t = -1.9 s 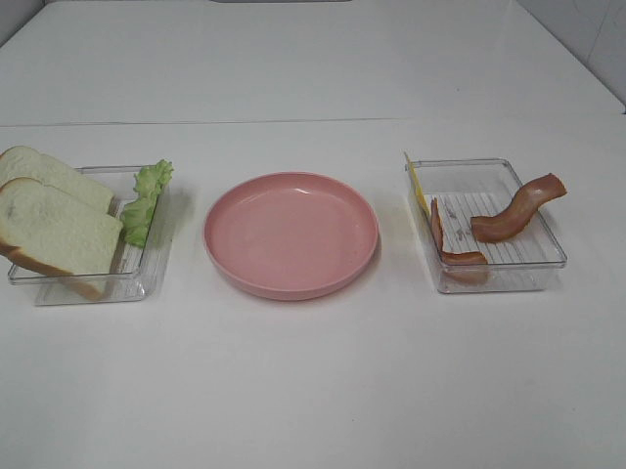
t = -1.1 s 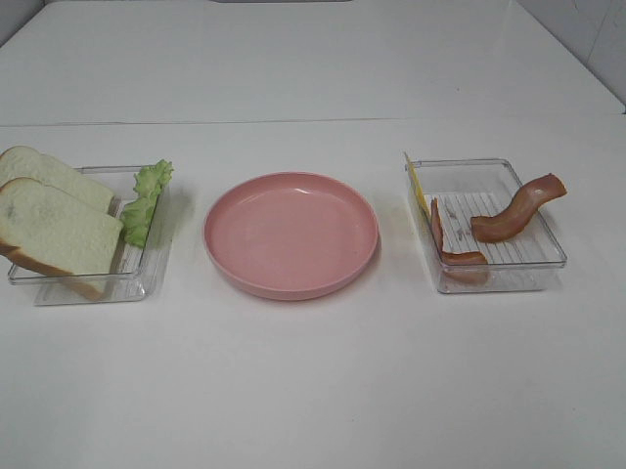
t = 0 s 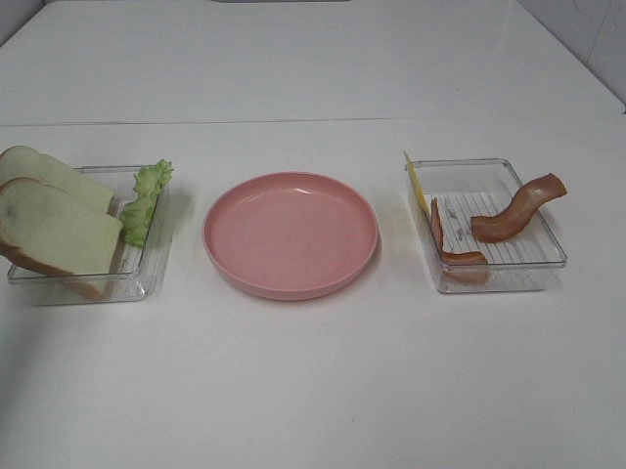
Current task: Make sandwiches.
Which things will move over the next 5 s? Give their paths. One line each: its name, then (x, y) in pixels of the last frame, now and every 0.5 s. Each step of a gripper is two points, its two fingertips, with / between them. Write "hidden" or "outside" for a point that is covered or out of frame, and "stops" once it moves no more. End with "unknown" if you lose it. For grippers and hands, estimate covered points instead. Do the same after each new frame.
white bread slice: (57, 235) (57, 235) (57, 235) (60, 234) (63, 233) (65, 217) (86, 185) (166, 190) (245, 194) (298, 201) (298, 210)
left gripper: outside (33, 212)/(1, 215) (72, 224)/(22, 221) (69, 224)/(29, 220) (62, 225)/(38, 219) (55, 210)/(42, 207) (75, 178)/(60, 183) (156, 183)/(140, 189) (237, 187)/(220, 195) (294, 192)/(270, 201) (306, 195)/(262, 208)

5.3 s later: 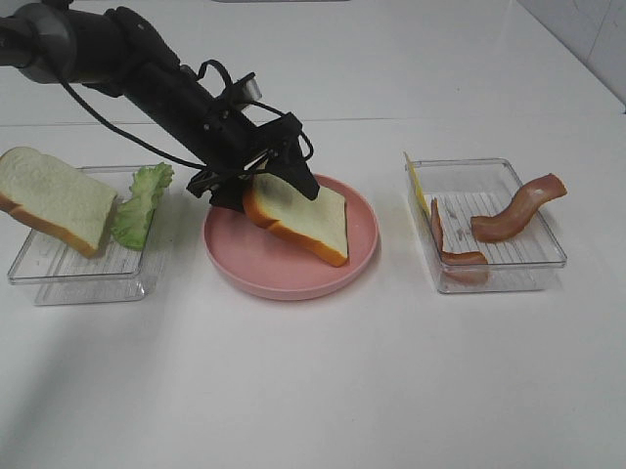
white bread slice: (297, 217) (292, 224) (288, 232) stops
green lettuce leaf: (141, 206) (141, 206) (141, 206) (141, 206) (141, 206) (141, 206) (139, 208) (138, 209) (143, 192) (190, 148) (265, 138)
left gripper: (314, 197)/(256, 213) (285, 200)/(227, 211) (234, 178)/(166, 174) (186, 154)/(111, 139) (171, 166)/(97, 151) (182, 189)/(115, 177) (179, 199)/(132, 190) (161, 196)/(153, 193) (163, 178)/(155, 175) (193, 134)/(185, 131) (259, 122)/(252, 119)

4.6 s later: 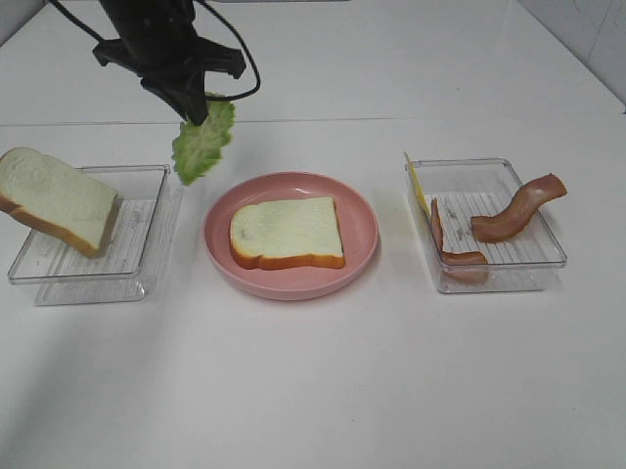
green lettuce leaf: (202, 138) (281, 138) (335, 168) (333, 195) (320, 207) (309, 215) (298, 224) stops
left gripper: (201, 123)/(193, 120) (274, 122)/(267, 119) (328, 153)/(321, 150) (329, 178)/(322, 175) (316, 190)/(304, 186) (304, 200)/(284, 194) (292, 210)/(264, 202) (276, 164)/(211, 145) (123, 70)/(72, 49) outside outside

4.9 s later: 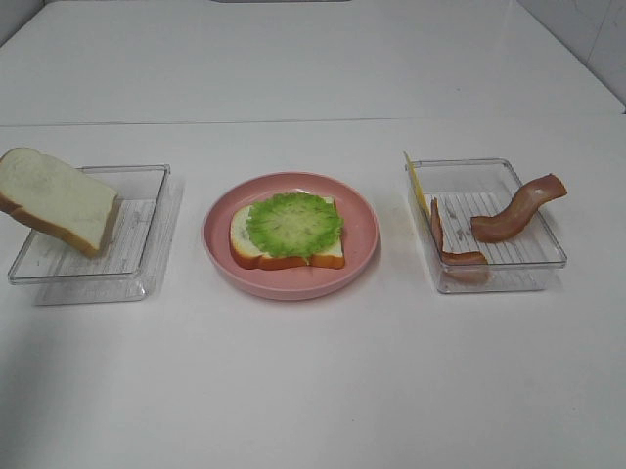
right gripper: outside outside outside outside outside (555, 99)/(563, 112) (543, 123)/(575, 147) (531, 155)/(587, 189) (516, 163)/(565, 201) (524, 179)/(552, 202) (528, 184)/(548, 201)

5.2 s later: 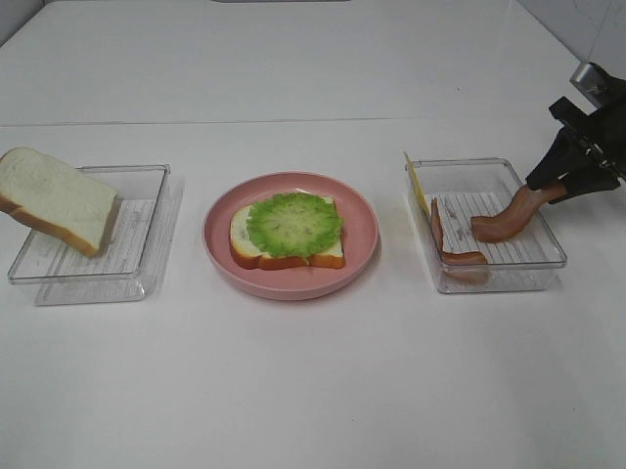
wavy bacon strip: (518, 211) (517, 210) (530, 140) (434, 87) (284, 133) (252, 175) (253, 188) (273, 199) (284, 206) (298, 209) (306, 211)
right gripper: (529, 185)/(549, 201) (536, 183)/(544, 189) (543, 103)/(549, 110) (446, 47)/(452, 55) (290, 94)/(296, 102) (256, 143)/(262, 150) (264, 166)/(270, 172) (293, 186)/(300, 193) (308, 197)/(316, 202) (304, 197)/(338, 205) (317, 190)/(372, 198)

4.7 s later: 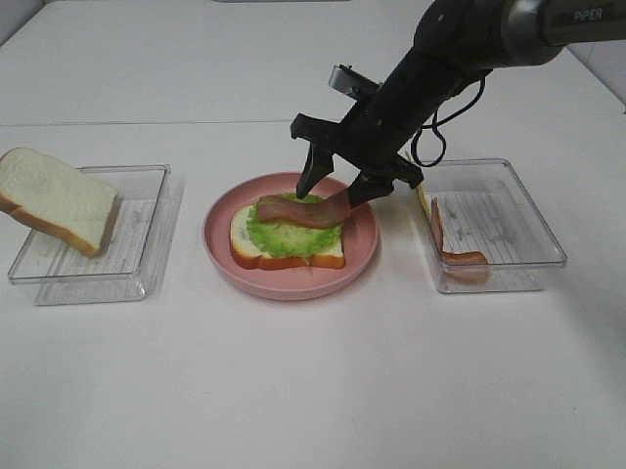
thin bacon strip: (452, 250) (452, 250) (452, 250) (452, 250) (452, 250) (452, 250) (452, 250) (413, 225) (348, 183) (284, 140) (235, 164)
right gripper: (300, 195)/(349, 205) (331, 186)/(393, 191) (363, 176)/(437, 177) (391, 194)/(474, 191) (398, 228)/(477, 224) (408, 231)/(459, 228) (424, 231)/(443, 230) (397, 199)/(404, 201) (341, 144)/(347, 150) (284, 89)/(290, 98) (236, 118)/(242, 127)

